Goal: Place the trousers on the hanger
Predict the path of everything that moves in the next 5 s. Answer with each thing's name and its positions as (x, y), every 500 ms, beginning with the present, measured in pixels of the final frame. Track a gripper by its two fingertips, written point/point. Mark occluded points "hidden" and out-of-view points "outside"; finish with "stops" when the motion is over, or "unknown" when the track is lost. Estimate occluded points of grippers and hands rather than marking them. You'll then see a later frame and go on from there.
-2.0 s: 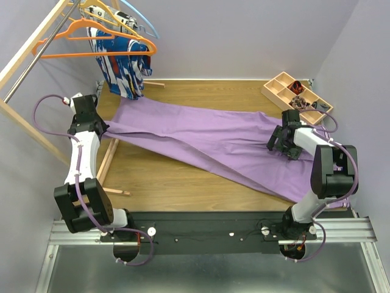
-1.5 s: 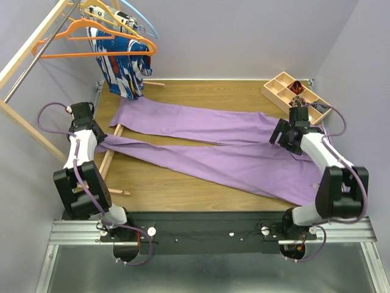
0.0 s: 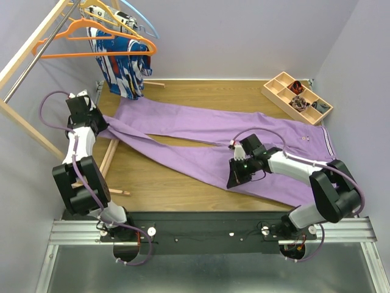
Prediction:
robot's left gripper: (106, 123)/(106, 123) (100, 118)/(101, 117) (97, 119)/(107, 113) (146, 117)/(156, 113) (161, 118)/(171, 115) (164, 121)/(173, 119) (172, 127)/(182, 126) (176, 115)/(186, 114) (124, 124)/(134, 119) (112, 128)/(122, 123) (118, 129)/(124, 125)
robot's right gripper: (227, 186)/(227, 186) (220, 193)/(220, 193) (219, 197)/(220, 196) (215, 171)/(233, 168) (268, 156)/(286, 166) (287, 161)/(304, 173) (299, 149)/(315, 160) (300, 146)/(316, 156) (288, 136)/(305, 147) (283, 142)/(300, 152) (282, 141)/(298, 152)

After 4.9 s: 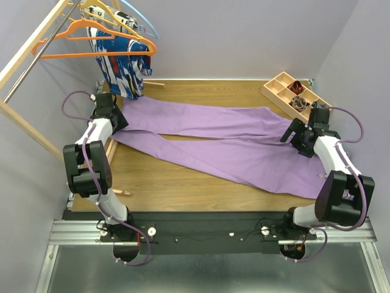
purple trousers: (235, 142) (235, 142) (234, 141) (233, 140) (233, 140) (232, 139) (232, 139) (232, 139) (232, 139) (231, 138) (227, 132)
robot's left gripper: (117, 129)/(124, 125) (126, 122)/(126, 122) (124, 111)/(124, 111) (122, 111)/(122, 111) (119, 110)/(119, 110) (112, 113)/(112, 113) (102, 114)/(102, 114) (101, 115)/(101, 115) (100, 115)/(100, 115) (100, 118)/(100, 118) (90, 110)/(90, 110)
robot's right gripper: (282, 141)/(299, 152) (286, 152)/(301, 166) (301, 177)/(310, 196) (306, 181)/(311, 201) (308, 184)/(313, 203) (309, 184)/(313, 201) (311, 182)/(315, 192) (307, 183)/(310, 194) (305, 180)/(309, 195) (307, 185)/(308, 188) (314, 172)/(314, 172)

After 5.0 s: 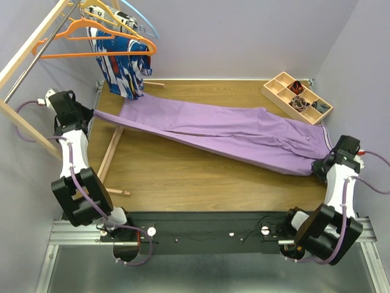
purple trousers: (227, 132) (223, 138) (221, 142) (221, 144) (222, 146) (224, 145) (228, 141) (227, 136) (225, 131) (225, 129) (229, 131)
robot's left gripper: (90, 110)/(90, 110) (80, 124)/(80, 124) (76, 129)/(76, 129) (75, 129)/(75, 129) (73, 129)/(73, 129) (89, 115)/(89, 115) (100, 99)/(100, 99) (103, 88)/(103, 88) (108, 88)/(108, 88) (112, 82)/(112, 82) (104, 87)/(111, 81)
robot's right gripper: (314, 172)/(314, 172) (319, 173)/(319, 173) (325, 178)/(325, 178) (327, 181)/(327, 181) (329, 181)/(329, 181) (326, 171)/(326, 171) (322, 158)/(322, 158) (317, 146)/(317, 146) (316, 138)/(316, 138) (313, 136)/(313, 136) (308, 125)/(323, 137)

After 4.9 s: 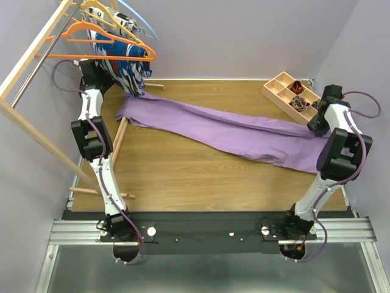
robot's left gripper: (107, 85)/(112, 81) (107, 102)/(115, 95) (106, 111)/(116, 103) (109, 116)/(118, 108) (115, 119)/(122, 110) (117, 118)/(122, 108) (121, 113)/(122, 111) (120, 110)/(120, 110) (110, 98)/(110, 98) (112, 111)/(119, 104) (112, 110)/(122, 102)
robot's right gripper: (312, 132)/(317, 136) (308, 120)/(324, 133) (302, 134)/(318, 148) (293, 149)/(306, 165) (292, 148)/(306, 164) (293, 148)/(306, 164) (292, 148)/(305, 164) (292, 148)/(305, 165) (291, 152)/(303, 168) (293, 158)/(306, 176) (292, 167)/(303, 185)

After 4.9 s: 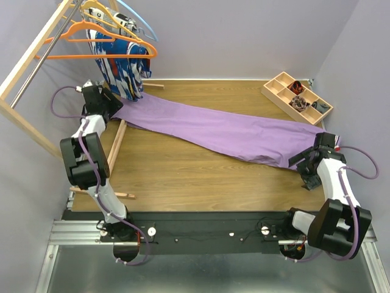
purple trousers: (230, 132) (230, 132) (230, 132) (230, 132) (230, 132) (230, 133) (230, 133) (230, 133) (229, 133) (229, 134) (225, 144)
robot's left gripper: (112, 111)/(121, 103) (131, 118)/(142, 111) (140, 135)/(150, 128) (144, 131)/(151, 124) (147, 126)/(147, 126) (147, 126)/(147, 126) (146, 123)/(146, 123) (146, 122)/(146, 122) (145, 122)/(145, 122) (144, 124)/(144, 124) (139, 133)/(139, 133)
robot's right gripper: (292, 167)/(303, 185) (293, 165)/(303, 183) (292, 163)/(302, 181) (292, 163)/(302, 181) (292, 164)/(301, 182) (297, 166)/(305, 185) (311, 169)/(317, 188) (314, 167)/(320, 183) (322, 170)/(322, 170) (326, 169)/(326, 169) (327, 179)/(327, 179)

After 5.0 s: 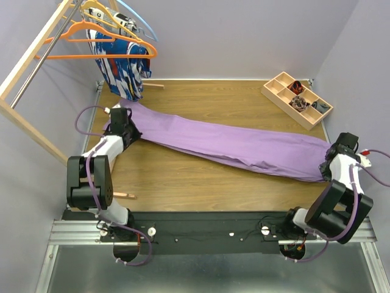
purple trousers: (225, 145) (223, 154) (224, 155) (224, 156) (224, 156) (222, 154) stops
robot's left gripper: (138, 135)/(138, 135) (134, 150)/(138, 148) (129, 142)/(142, 136) (158, 137)/(170, 134) (155, 139)/(167, 135) (144, 137)/(156, 132) (159, 139)/(172, 136) (155, 137)/(167, 132) (148, 138)/(160, 132) (144, 139)/(155, 133) (142, 139)/(154, 133)
robot's right gripper: (327, 180)/(327, 180) (336, 184)/(336, 184) (332, 167)/(340, 185) (306, 165)/(313, 182) (297, 168)/(306, 182) (284, 160)/(296, 173) (276, 152)/(290, 164) (289, 149)/(304, 163) (308, 155)/(323, 169) (311, 142)/(329, 154) (306, 145)/(325, 153)

